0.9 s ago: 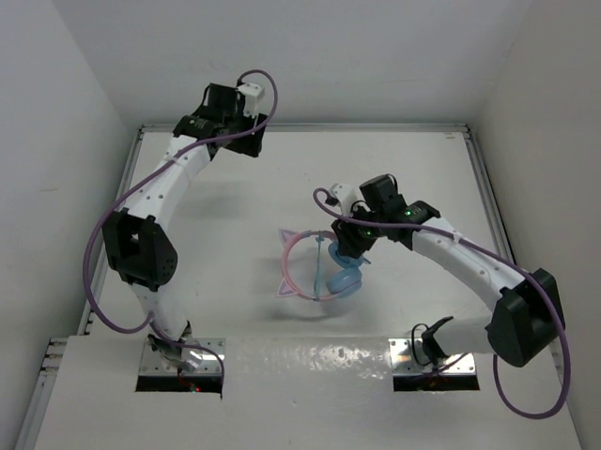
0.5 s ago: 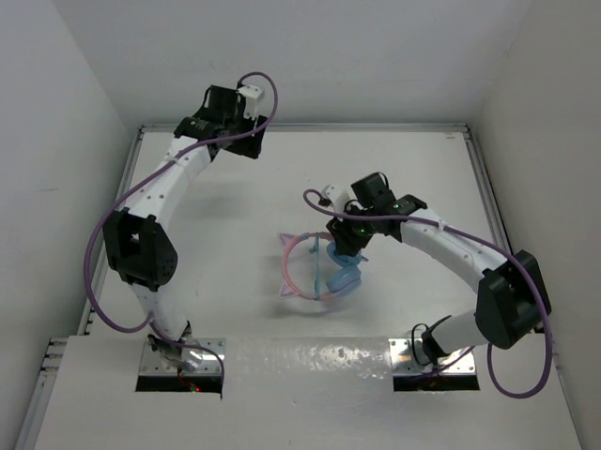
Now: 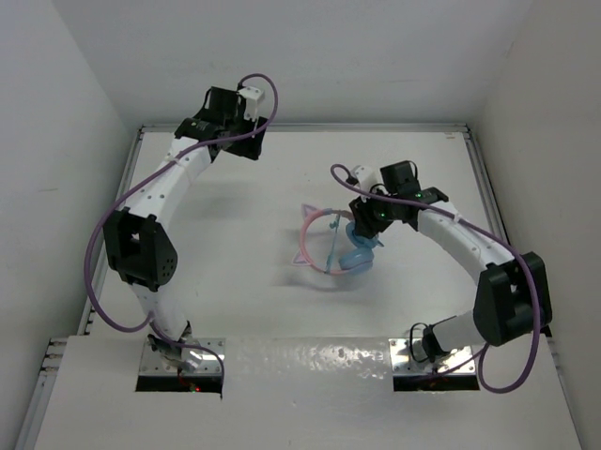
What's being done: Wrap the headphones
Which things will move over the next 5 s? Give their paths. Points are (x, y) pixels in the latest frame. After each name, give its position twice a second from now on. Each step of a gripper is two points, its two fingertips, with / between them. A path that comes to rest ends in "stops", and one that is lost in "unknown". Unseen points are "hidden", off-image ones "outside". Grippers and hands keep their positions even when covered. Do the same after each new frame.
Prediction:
pink and blue cat-ear headphones: (338, 241) (344, 231) (344, 222) (350, 213) (355, 203) (357, 194) (357, 186) stops
robot's left gripper: (239, 144)/(258, 150) (238, 144)/(257, 151) (238, 144)/(256, 151) (237, 145)/(256, 151) (234, 147)/(252, 152) (233, 152)/(251, 158) (232, 157)/(250, 161) (232, 157)/(250, 161) (230, 154)/(251, 160) (210, 160)/(236, 166) (205, 180)/(232, 185)
robot's right gripper: (356, 230)/(365, 223) (363, 220)/(372, 214) (365, 214)/(374, 208) (369, 204)/(378, 198) (373, 197)/(382, 192) (379, 191)/(388, 187) (378, 181)/(387, 178) (372, 177)/(395, 171) (386, 138)/(415, 134) (464, 208)/(488, 232) (470, 234)/(491, 264)

